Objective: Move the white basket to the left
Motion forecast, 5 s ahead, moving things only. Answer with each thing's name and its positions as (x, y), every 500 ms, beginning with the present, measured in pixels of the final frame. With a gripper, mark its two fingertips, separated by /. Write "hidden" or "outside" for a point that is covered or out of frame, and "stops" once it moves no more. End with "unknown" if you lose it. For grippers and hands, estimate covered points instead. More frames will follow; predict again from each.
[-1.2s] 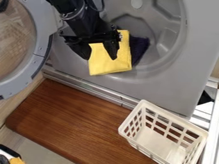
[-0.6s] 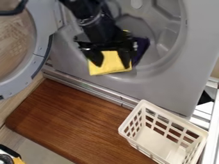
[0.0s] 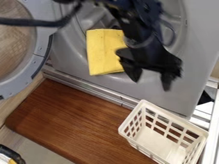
white plastic basket: (163, 135) (163, 135) (163, 135) (163, 135) (163, 135) (163, 135) (163, 135) (164, 134) (166, 135) (165, 134) (142, 121)
black robot gripper: (136, 82)/(167, 91) (161, 108)/(193, 122) (177, 127)/(208, 143) (191, 144)/(218, 161) (194, 149)/(218, 163) (187, 148)/(214, 163) (189, 150)/(208, 161) (193, 152)/(203, 157) (198, 149)/(206, 155) (198, 145)/(206, 151) (176, 127)/(184, 132)

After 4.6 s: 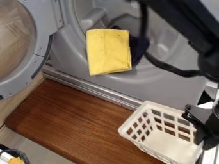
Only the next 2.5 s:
white plastic basket: (164, 134) (137, 118) (106, 101) (94, 105) (87, 107) (86, 107)
black robot gripper: (197, 144)/(205, 150) (170, 123)/(178, 128) (140, 103)/(148, 107) (125, 106)/(133, 109) (115, 108)/(122, 110) (113, 108)/(119, 111)

